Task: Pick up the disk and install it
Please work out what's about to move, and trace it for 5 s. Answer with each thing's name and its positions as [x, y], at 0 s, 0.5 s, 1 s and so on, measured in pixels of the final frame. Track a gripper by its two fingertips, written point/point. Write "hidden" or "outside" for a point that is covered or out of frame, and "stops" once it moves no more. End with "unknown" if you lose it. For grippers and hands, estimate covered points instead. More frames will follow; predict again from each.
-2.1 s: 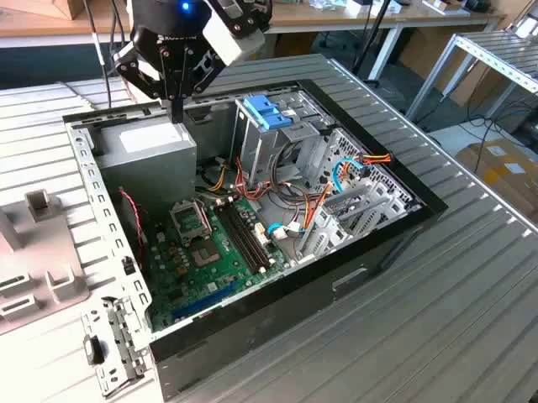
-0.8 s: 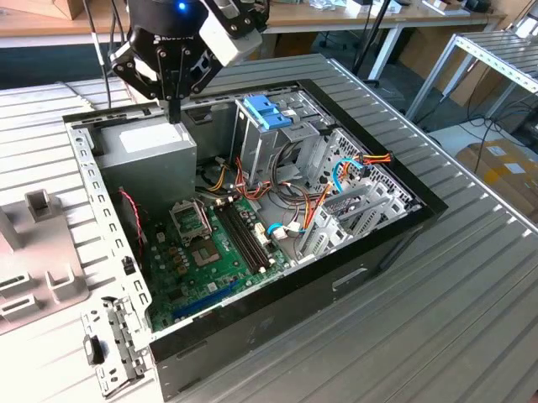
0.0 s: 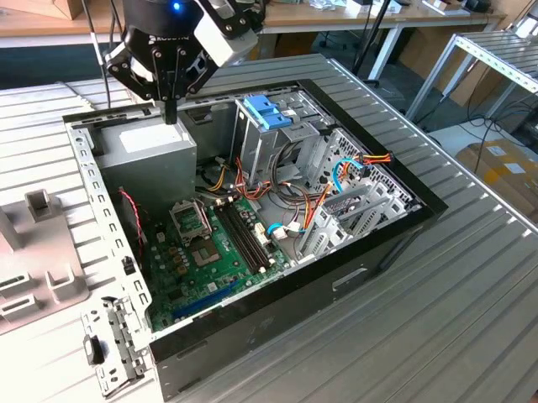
gripper: [174, 124]/[173, 124] [172, 125]/[171, 125] [170, 125]/[169, 125] [168, 126]/[167, 126] [166, 126]/[166, 126] [163, 127]/[163, 127] [161, 127]/[160, 128] [157, 128]/[157, 128] [154, 129]/[154, 129] [151, 130]/[151, 130] [148, 130]/[148, 130]

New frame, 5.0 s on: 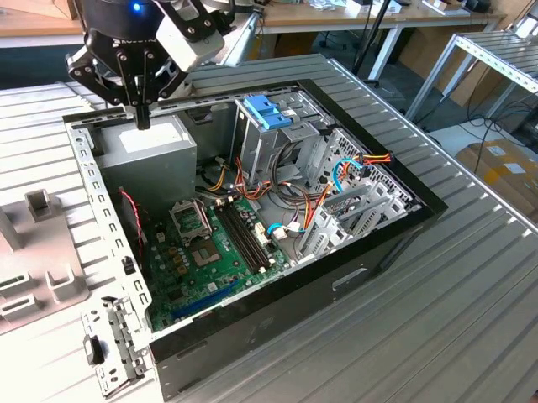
gripper: [148, 130]/[148, 130] [145, 131]/[144, 131] [141, 132]/[141, 132] [138, 133]/[138, 133] [135, 133]/[135, 133] [133, 134]/[132, 134] [129, 135]/[128, 135] [126, 136]/[125, 136] [122, 136]/[122, 137] [120, 137]/[119, 137] [117, 138]/[116, 138]

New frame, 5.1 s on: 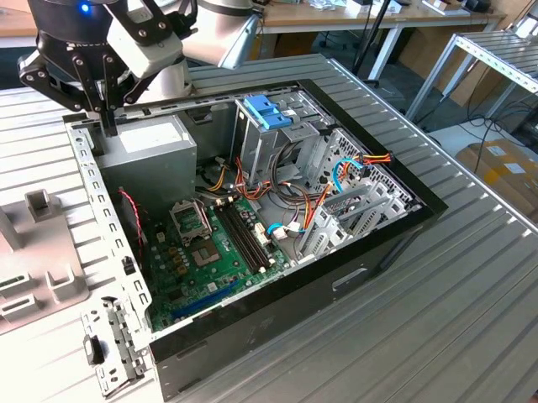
gripper: [116, 138]/[115, 138] [113, 139]/[112, 139] [109, 139]/[109, 140] [106, 140]/[106, 140] [104, 141]/[103, 141] [101, 141]/[100, 142] [97, 142]/[96, 143] [93, 143]/[92, 143] [90, 144]/[90, 144] [87, 145]/[87, 145] [83, 146]/[83, 146]

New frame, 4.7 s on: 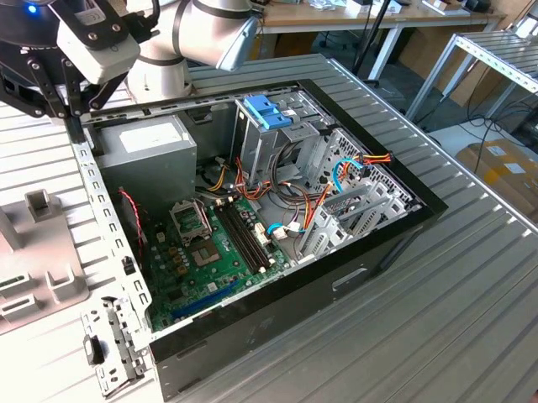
gripper: [86, 145]/[85, 145] [82, 146]/[81, 146] [79, 146]/[79, 147] [78, 147]/[77, 147] [75, 147]/[75, 148] [74, 148]/[73, 148] [72, 148]/[71, 148] [70, 149]/[69, 149] [66, 150]/[66, 150] [63, 150]/[63, 150] [61, 151]/[60, 151]

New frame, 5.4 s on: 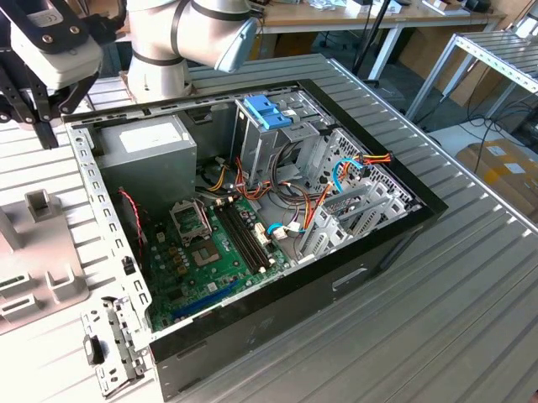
gripper: [59, 151]/[58, 151] [56, 152]/[56, 152] [54, 152]/[54, 153] [52, 153]/[51, 153] [50, 153]/[49, 154] [47, 154]/[47, 154] [45, 155]/[44, 155] [42, 155]/[41, 156] [39, 156]/[38, 156] stops

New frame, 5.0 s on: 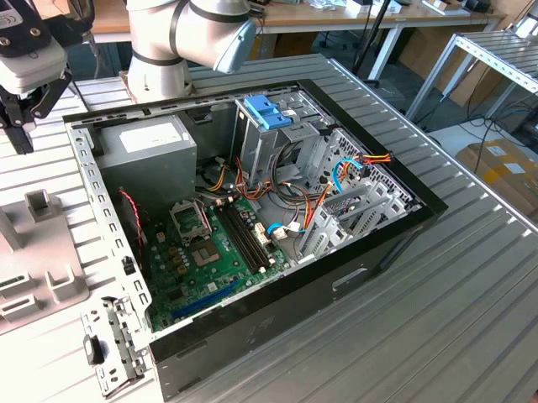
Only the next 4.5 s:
gripper: [35, 157]/[34, 157] [32, 158]/[32, 158] [29, 158]/[29, 158] [26, 159]/[26, 159] [24, 160]/[24, 160] [22, 160]/[21, 160] [20, 161]/[19, 161] [17, 161]/[17, 162] [12, 163]/[11, 163] [9, 164]/[9, 164]

